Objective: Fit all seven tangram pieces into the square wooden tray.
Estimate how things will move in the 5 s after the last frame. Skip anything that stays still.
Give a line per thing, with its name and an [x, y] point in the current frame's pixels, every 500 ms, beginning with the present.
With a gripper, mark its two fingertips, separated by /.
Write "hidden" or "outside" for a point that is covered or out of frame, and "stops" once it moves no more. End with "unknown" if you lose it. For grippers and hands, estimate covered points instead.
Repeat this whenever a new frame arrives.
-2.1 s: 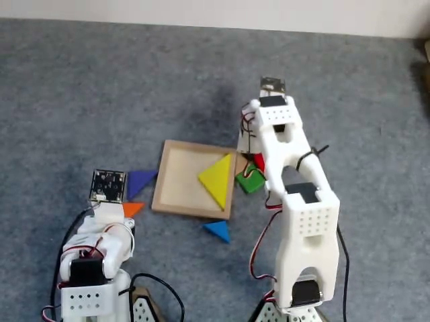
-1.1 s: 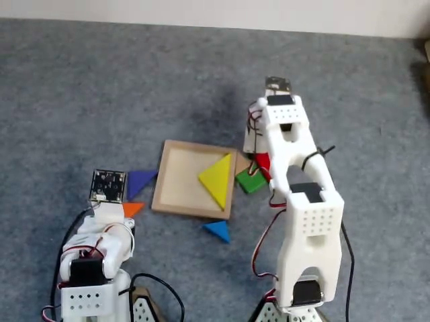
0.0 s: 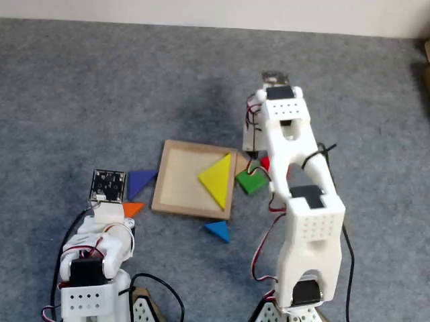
right gripper: [256, 156]/[288, 154] [257, 161]/[290, 162] [261, 158]/[293, 159] [264, 152]/[296, 154] [264, 152]/[295, 154] [261, 156]/[293, 159] [258, 160]/[292, 162] [257, 160]/[292, 163] [258, 161]/[291, 165] stops

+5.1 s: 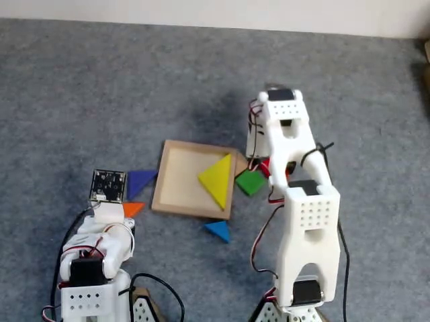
right gripper: [260, 162]/[289, 168] [257, 152]/[287, 154] [257, 162]/[290, 161] [257, 158]/[290, 158] [257, 157]/[290, 157] [258, 159]/[290, 158] [258, 159]/[290, 158] [259, 158]/[289, 158] [259, 157]/[288, 158] [257, 159]/[288, 158] [256, 160]/[288, 159]

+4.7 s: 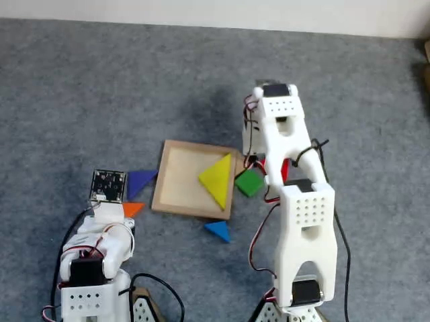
red triangle: [275, 166] [275, 166] [273, 167] [273, 167] [272, 166] [270, 163] [279, 154] [277, 147] [275, 144] [276, 148] [279, 154]
right gripper: [256, 160]/[288, 158] [256, 161]/[289, 160] [257, 162]/[287, 164] [256, 160]/[285, 160] [254, 160]/[283, 159] [255, 167]/[282, 168] [269, 167]/[291, 163] [268, 151]/[292, 148] [261, 137]/[286, 139] [261, 143]/[285, 141] [261, 155]/[286, 146]

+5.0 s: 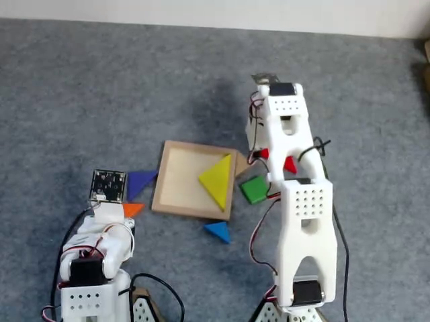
red triangle: [279, 154] [282, 155] [286, 154] [286, 154] [286, 154] [286, 154] [285, 154] [284, 158] [274, 160] [243, 157] [209, 154]
right gripper: [261, 155]/[286, 146] [265, 157]/[289, 145] [267, 152]/[292, 138] [266, 152]/[292, 137] [267, 155]/[293, 141] [269, 154]/[295, 141] [268, 158]/[294, 144] [270, 163]/[292, 146] [262, 165]/[280, 147] [230, 167]/[247, 145] [196, 171]/[212, 145]

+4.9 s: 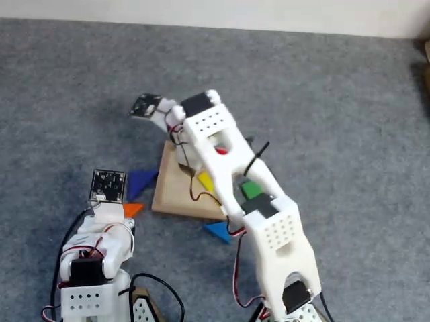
red triangle: [210, 153] [205, 157] [203, 154] [202, 150] [201, 150] [201, 150] [201, 150] [201, 150] hidden hidden hidden
green square: [255, 189] [255, 189] [255, 189] [255, 189] [255, 189] [255, 189] [256, 190] [240, 188] [198, 181] [191, 180] hidden
square wooden tray: [195, 179] [195, 179] [196, 175] [197, 170] stops
right gripper: [196, 170]/[212, 144] [198, 177]/[212, 149] [198, 172]/[213, 145] [197, 165]/[215, 140] [224, 159]/[249, 142] [247, 183]/[273, 170] [248, 198]/[270, 185] [231, 195]/[251, 183] [188, 188]/[207, 175] [182, 187]/[202, 172] [184, 195]/[204, 180]

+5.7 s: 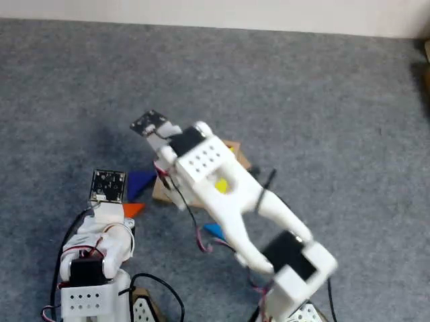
light blue triangle: [219, 230] [221, 232] [223, 234] [225, 237] [228, 241] [229, 244] [230, 246] [231, 249] [232, 256] [233, 259] [233, 260]
right gripper: [186, 206]/[206, 191] [203, 226]/[222, 210] [216, 242]/[235, 226] [218, 242]/[236, 227] [219, 242]/[237, 228] [221, 245]/[238, 232] [222, 249]/[238, 237] [223, 254]/[239, 242] [225, 258]/[239, 246] [227, 256]/[243, 248] [227, 259]/[243, 253]

